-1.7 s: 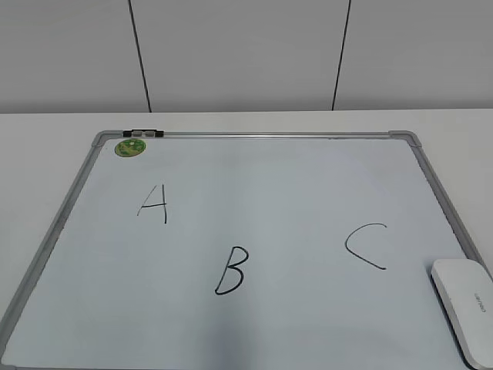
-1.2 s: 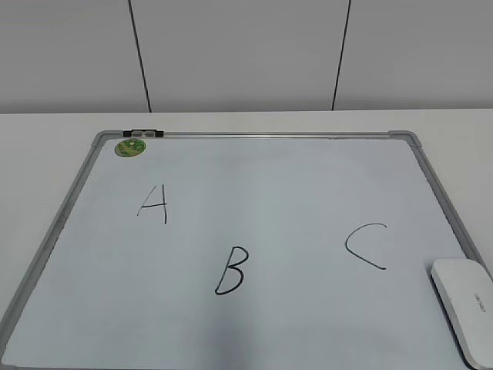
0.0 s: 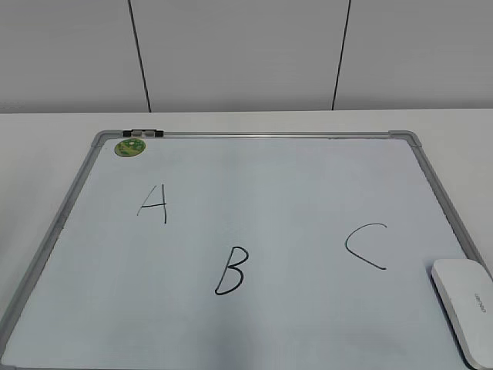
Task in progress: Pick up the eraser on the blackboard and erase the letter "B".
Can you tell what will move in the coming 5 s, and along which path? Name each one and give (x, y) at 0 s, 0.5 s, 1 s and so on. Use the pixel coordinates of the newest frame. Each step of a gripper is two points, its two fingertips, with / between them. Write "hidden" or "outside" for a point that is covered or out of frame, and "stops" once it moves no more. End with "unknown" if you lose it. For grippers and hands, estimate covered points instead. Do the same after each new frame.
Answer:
left gripper: outside outside (35, 215)/(0, 211) (46, 212)/(14, 213) (55, 211)/(26, 214) (61, 211)/(33, 215) (62, 212)/(38, 215) (63, 218)/(45, 221) (65, 222)/(53, 225) stops

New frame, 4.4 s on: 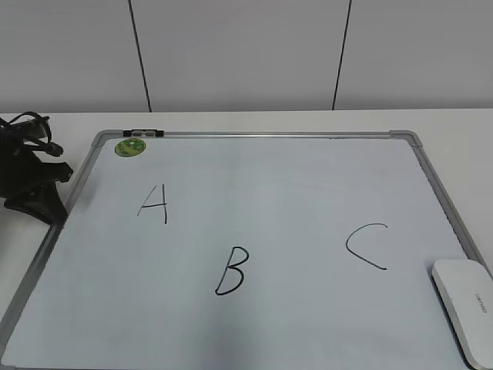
white board eraser: (470, 312) (470, 312) (470, 312) (470, 312) (470, 312) (470, 312) (470, 312) (470, 312) (474, 301) (438, 263) (359, 247)
right gripper: outside outside outside outside (459, 317)/(491, 310) (454, 320)/(491, 313) (447, 321)/(491, 313) (447, 318)/(491, 308) (450, 305)/(491, 295) (410, 269)/(458, 254) (333, 257)/(380, 235)

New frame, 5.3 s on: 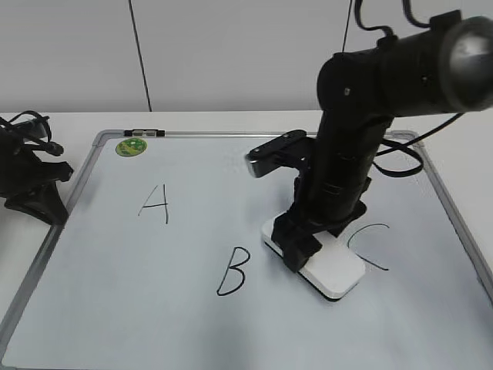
white board eraser: (313, 257) (281, 252) (233, 288) (224, 288) (230, 277) (272, 233) (301, 202) (397, 190) (449, 194) (445, 210) (442, 210)
right gripper: (293, 268)/(332, 244) (262, 265)/(299, 240) (215, 305)/(251, 271) (207, 307)/(243, 272) (213, 295)/(248, 262) (253, 244)/(290, 218) (282, 213)/(320, 188) (373, 195)/(420, 179) (422, 195)/(475, 188) (420, 208)/(472, 204) (415, 207)/(468, 205)

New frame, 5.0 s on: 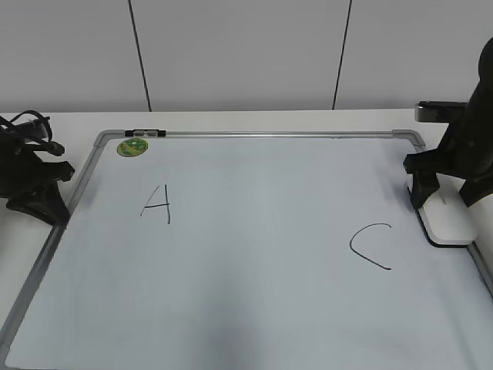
left gripper: (67, 222)/(58, 226) (66, 220)/(52, 224) (50, 160)/(23, 166) outside outside outside outside outside outside outside outside
right gripper: (415, 207)/(468, 205) (422, 168)/(471, 168) (447, 102)/(487, 102) outside outside outside outside outside outside outside outside

